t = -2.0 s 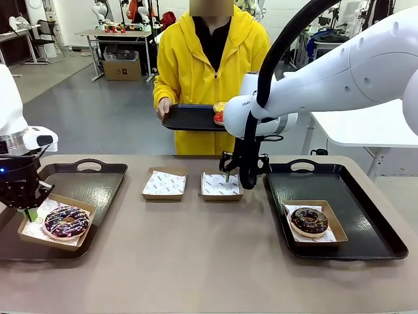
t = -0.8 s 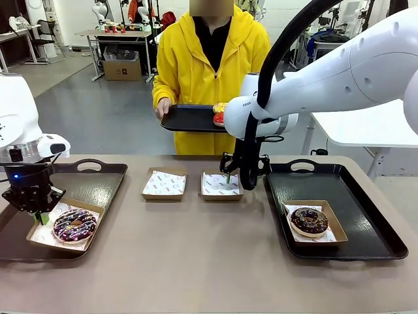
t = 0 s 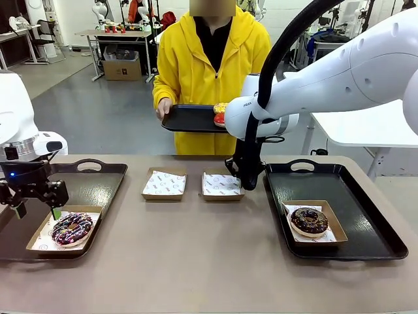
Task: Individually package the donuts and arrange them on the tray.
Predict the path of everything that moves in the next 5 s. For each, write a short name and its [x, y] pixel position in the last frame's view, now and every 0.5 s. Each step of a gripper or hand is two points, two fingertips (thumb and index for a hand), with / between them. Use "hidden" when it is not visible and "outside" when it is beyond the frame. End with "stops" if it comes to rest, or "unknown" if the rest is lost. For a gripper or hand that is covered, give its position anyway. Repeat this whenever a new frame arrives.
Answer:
paper-lined cardboard box: [223, 185] [223, 185] [221, 166] [218, 149] [214, 147] [213, 147] [213, 148] [213, 149] [213, 149] [213, 149] [241, 150]
yellow sprinkled donut: [225, 109] [224, 108] [223, 108] [221, 110] [218, 111] [208, 99] [205, 108] [210, 136] [212, 148] [212, 148] [238, 149]
red glazed donut: [227, 120] [226, 119] [225, 119] [223, 120] [221, 122] [221, 122] [222, 122] [222, 122] [220, 123] [209, 123] [207, 123]
small black serving tray: [209, 118] [208, 118] [207, 119] [205, 120] [203, 122] [204, 123] [205, 123] [205, 123] [202, 124] [191, 124] [188, 124]
hand on the left: [167, 113]/[163, 120] [166, 111]/[162, 119] [166, 107]/[159, 116] [195, 100]/[188, 110] [224, 103]/[221, 110] [216, 98]/[212, 103] [208, 98]/[204, 104] [204, 111]/[201, 117] [152, 114]/[143, 129] [149, 120]/[144, 127] [146, 121]/[141, 126]
hand on the right: outside outside outside [246, 119]/[251, 124] [244, 120]/[249, 126] [244, 121]/[249, 126] [245, 121]/[250, 126] [245, 120]/[251, 125] [242, 121]/[248, 126] [231, 121]/[237, 127] [229, 121]/[235, 126]
robot's left gripper: [55, 219]/[26, 218] [56, 216]/[21, 215] [49, 195]/[24, 203] outside outside outside outside outside outside outside outside
robot's right gripper: [244, 187]/[239, 187] [241, 187]/[241, 187] [238, 171]/[238, 171] [239, 147]/[239, 147] [234, 148]/[234, 148] [233, 147]/[233, 147] [233, 147]/[233, 147] [233, 147]/[233, 147] [233, 147]/[233, 147] [233, 147]/[233, 147] [247, 140]/[247, 140]

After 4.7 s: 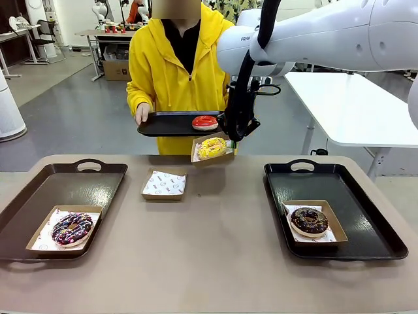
paper-lined cardboard box: [213, 149] [260, 150] [299, 153] [301, 157] [301, 156] [301, 156] [301, 156] [301, 156] [301, 161] [301, 166] [301, 170]
yellow sprinkled donut: [212, 148] [255, 149] [292, 153] [294, 158] [293, 158] [293, 158] [293, 158] [293, 158] [294, 162] [294, 167] [295, 171]
red glazed donut: [205, 122] [208, 123] [213, 123] [221, 121] [224, 120] stops
small black serving tray: [186, 124] [189, 124] [194, 124] [202, 122] [205, 121] stops
hand on the left: [144, 121]/[140, 126] [147, 121]/[142, 126] [151, 121]/[146, 126] [159, 118]/[155, 124] [163, 117]/[158, 122] stops
hand on the right: [227, 121]/[233, 126] [230, 121]/[236, 126] [235, 121]/[241, 126] [243, 120]/[249, 124] [246, 119]/[252, 124] stops
robot's left gripper: outside outside [61, 122]/[44, 145] [102, 155]/[77, 165] [125, 167]/[98, 171] [144, 167]/[118, 168] [158, 174]/[133, 175] [160, 178]/[134, 178] [160, 177]/[134, 178] [157, 178]/[132, 178] [158, 182]/[133, 182]
robot's right gripper: [233, 147]/[233, 147] [274, 134]/[274, 134] [320, 151]/[320, 151] [321, 157]/[321, 157] [321, 156]/[321, 156] [321, 156]/[321, 156] [321, 156]/[321, 156] [321, 156]/[321, 156] [321, 156]/[321, 156] [320, 163]/[320, 163] [321, 169]/[321, 169]

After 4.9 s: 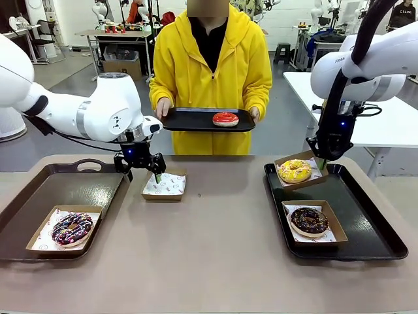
paper-lined cardboard box: [301, 170] [301, 171] [300, 172] [298, 174] [297, 176] [297, 180] stops
yellow sprinkled donut: [295, 171] [295, 172] [294, 173] [292, 175] [291, 177] [290, 180] stops
paper-lined cardboard box: [165, 184] [165, 184] [165, 184] [165, 184] [165, 184] [165, 184] [164, 184] [165, 184] [173, 169] [186, 144] [191, 138]
hand on the left: [165, 115]/[161, 121] [165, 116]/[161, 121] [164, 114]/[161, 120] [164, 111]/[161, 118] [164, 107]/[161, 117] [164, 108]/[162, 117] [164, 111]/[163, 119] [163, 111]/[163, 119] [166, 109]/[165, 117] [170, 105]/[168, 114] [220, 106]/[217, 112]
robot's left gripper: [158, 181]/[132, 180] [161, 182]/[135, 181] [159, 183]/[134, 182] [159, 185]/[134, 184] [158, 186]/[136, 185] [155, 185]/[141, 185] [151, 185]/[146, 185] [149, 184]/[149, 184] [156, 171]/[156, 171] [169, 137]/[168, 137] [173, 135]/[173, 135]
robot's right gripper: [321, 168]/[321, 168] [321, 170]/[320, 170] [320, 171]/[320, 171] [318, 175]/[318, 175] [317, 176]/[313, 176] [327, 174]/[303, 172] [328, 174]/[303, 172] [329, 173]/[302, 170] [344, 158]/[319, 144] [406, 145]/[397, 114] outside

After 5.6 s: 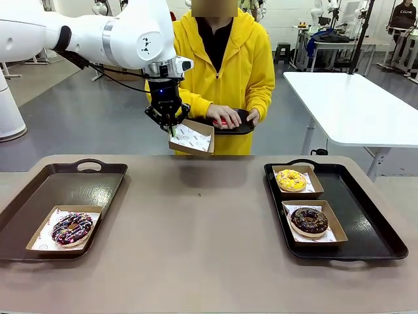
paper-lined cardboard box: [191, 138] [191, 138] [191, 139] [191, 140] [191, 140] [168, 127] [100, 129] [89, 155] [81, 171] [80, 171] [81, 175]
red glazed donut: [225, 122] [210, 114] [204, 125] [197, 136] [196, 138] [174, 126] [106, 130] [95, 157] [88, 172] [87, 172] [87, 176]
small black serving tray: [207, 122] [208, 120] [207, 121] [207, 122] [199, 127] [194, 127] [195, 127] [231, 118] [264, 110] [289, 102] [317, 101]
hand on the left: [236, 117]/[238, 126] [221, 110]/[227, 120] [209, 105]/[209, 113] [198, 100]/[192, 107] [157, 122]/[153, 128] [151, 122]/[147, 129] [151, 122]/[147, 129] [192, 118]/[191, 125] [233, 113]/[234, 120] [276, 107]/[277, 115] [318, 107]/[321, 115]
hand on the right: [247, 120]/[253, 126] [248, 118]/[255, 124] [247, 120]/[254, 125] [246, 121]/[253, 126] [240, 125]/[246, 130] [234, 125]/[241, 130] [235, 122]/[242, 128] [255, 108]/[262, 112] [272, 95]/[283, 96] [280, 88]/[293, 86] [293, 87]/[306, 86]
robot's left gripper: [173, 135]/[173, 135] [173, 135]/[173, 135] [173, 135]/[173, 135] [173, 135]/[173, 135] [173, 135]/[173, 135] [150, 122]/[149, 122] [79, 126]/[79, 126] [58, 161]/[58, 161] [65, 168]/[64, 168] stops

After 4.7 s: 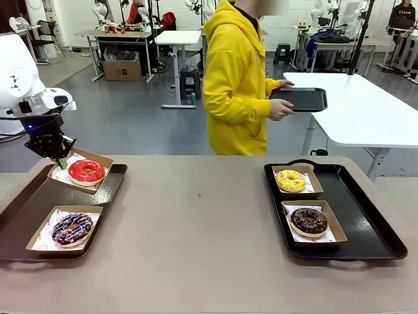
paper-lined cardboard box: [80, 171] [81, 177] [82, 185] [76, 186] [71, 187] stops
red glazed donut: [87, 172] [87, 179] [87, 187] [82, 187] [77, 188] stops
small black serving tray: [297, 99] [330, 101] [345, 110] [350, 113] [355, 117] [357, 118] stops
hand on the left: [293, 105]/[294, 113] [335, 109]/[338, 116] [347, 115]/[357, 124] [353, 118]/[364, 125] [358, 121]/[371, 127] stops
hand on the right: [282, 86]/[295, 84] [300, 88]/[313, 87] [314, 95]/[328, 92] [323, 99]/[334, 95] [331, 103]/[341, 98] [334, 105]/[343, 100] stops
robot's left gripper: [64, 167]/[63, 167] [64, 173]/[64, 173] [65, 184]/[65, 184] [56, 183]/[53, 183] [59, 182]/[49, 182] [65, 176]/[40, 177] [66, 172]/[37, 175] outside outside outside outside

